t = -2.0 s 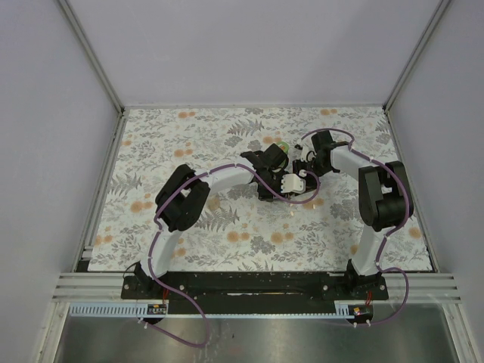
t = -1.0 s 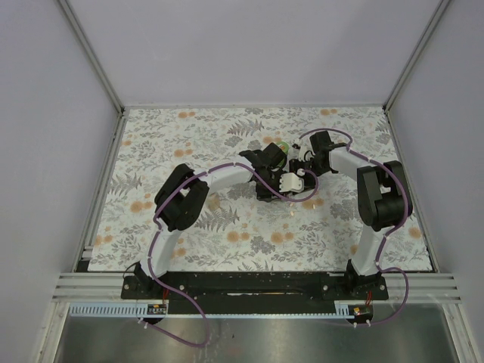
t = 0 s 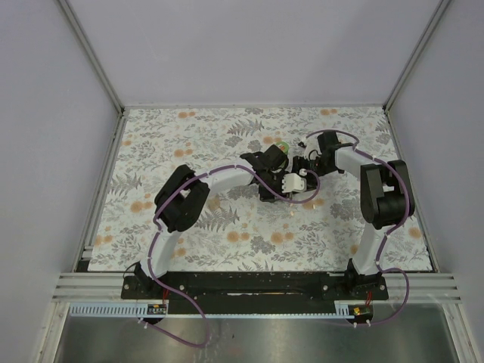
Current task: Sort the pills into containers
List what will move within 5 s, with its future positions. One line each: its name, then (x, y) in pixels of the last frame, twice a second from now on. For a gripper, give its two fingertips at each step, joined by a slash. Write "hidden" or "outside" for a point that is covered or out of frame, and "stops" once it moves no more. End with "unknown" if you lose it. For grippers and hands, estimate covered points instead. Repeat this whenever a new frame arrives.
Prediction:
small grey pill organizer: (289, 195) (288, 196) (286, 195) (286, 191) (286, 188) (286, 185) stops
robot's left gripper: (273, 192)/(273, 202) (270, 194)/(270, 204) (268, 194)/(268, 203) (270, 190)/(270, 200) (271, 186)/(273, 196) (271, 185)/(273, 194) (270, 183)/(273, 193) stops
robot's right gripper: (285, 190)/(292, 192) (287, 188)/(295, 192) (287, 187)/(295, 191) (284, 185)/(291, 190) (283, 184)/(290, 189) (283, 183)/(288, 187) stops

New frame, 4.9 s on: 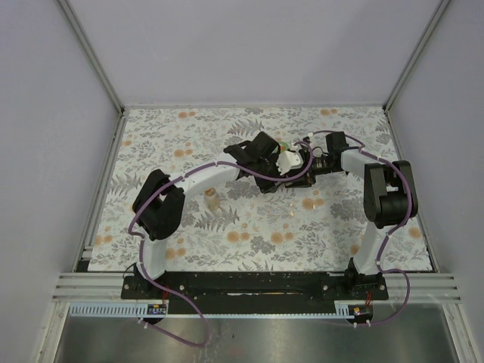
robot's left gripper: (271, 181)/(275, 191) (271, 181)/(274, 190) (270, 181)/(274, 190) (270, 182)/(275, 191) (270, 182)/(275, 191) (272, 184)/(277, 193) (271, 183)/(276, 191) (270, 182)/(275, 190) (271, 182)/(276, 190) (271, 182)/(277, 190) (262, 186)/(266, 195)

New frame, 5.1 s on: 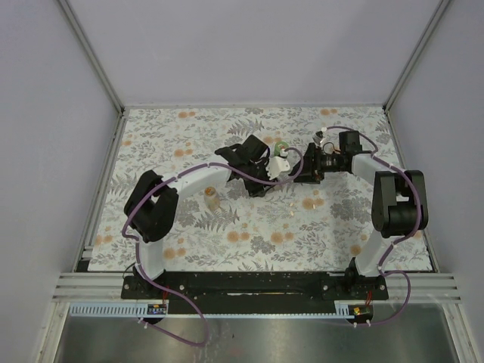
small grey pill organizer: (278, 184) (278, 195) (281, 206) (279, 206) (272, 208) stops
robot's left gripper: (261, 186)/(264, 195) (259, 189)/(259, 200) (265, 201)/(263, 211) (267, 196)/(264, 215) (261, 193)/(259, 215) (260, 189)/(260, 210) (259, 199)/(262, 218) (258, 197)/(262, 216) (261, 195)/(265, 213) (262, 199)/(265, 216) (262, 200)/(265, 216)
robot's right gripper: (289, 173)/(294, 180) (295, 173)/(308, 177) (297, 174)/(311, 178) (296, 175)/(309, 179) (300, 174)/(313, 179) (302, 178)/(316, 180) (302, 180)/(316, 181) (301, 181)/(314, 183) stops

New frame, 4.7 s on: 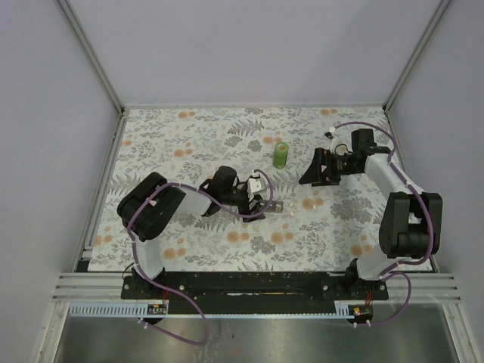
small grey pill organizer: (270, 207) (270, 207) (270, 206) (269, 209) (271, 205) (270, 199) (267, 195) stops
robot's left gripper: (262, 199)/(266, 216) (262, 201)/(265, 215) (263, 204)/(264, 213) (262, 207)/(262, 216) (263, 199)/(262, 209) (262, 195)/(261, 205) (261, 191)/(260, 201) (261, 192)/(260, 201) (262, 192)/(260, 202) (262, 192)/(261, 202) (260, 197)/(259, 206)
robot's right gripper: (299, 182)/(311, 184) (299, 182)/(311, 184) (299, 182)/(310, 185) (301, 183)/(315, 183) (298, 190)/(311, 176) (284, 201)/(291, 178) (274, 205)/(280, 181) (268, 202)/(273, 180) (266, 202)/(270, 183) (266, 201)/(269, 186) (265, 203)/(268, 189)

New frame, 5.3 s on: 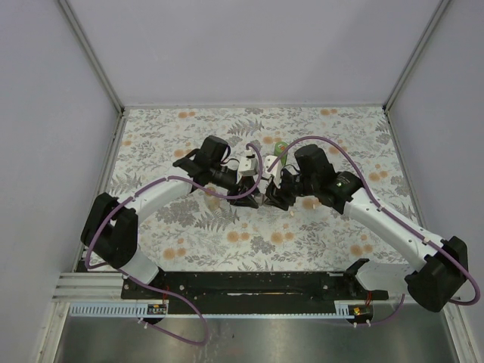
robot's right gripper: (264, 203)/(267, 189) (264, 205)/(267, 188) (264, 206)/(268, 188) (264, 205)/(267, 190) (264, 205)/(266, 193) (263, 204)/(265, 197) (264, 204)/(266, 194) (264, 201)/(268, 191) (266, 194)/(270, 184) stops

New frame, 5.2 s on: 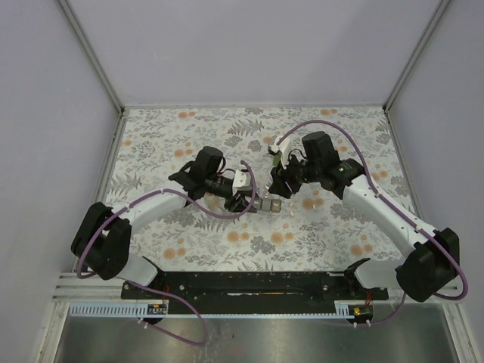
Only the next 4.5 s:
robot's left gripper: (259, 200)/(258, 211) (260, 206)/(260, 217) (261, 209)/(262, 219) (260, 210)/(262, 220) (261, 207)/(264, 220) (259, 202)/(265, 223) (252, 172)/(261, 194) (209, 165)/(226, 181) (195, 181)/(211, 197) (201, 188)/(213, 206)
robot's right gripper: (269, 191)/(275, 180) (273, 195)/(279, 183) (273, 203)/(278, 194) (274, 203)/(279, 194) (275, 203)/(280, 193) (277, 203)/(283, 193) (280, 201)/(293, 183) (281, 206)/(295, 189) stops

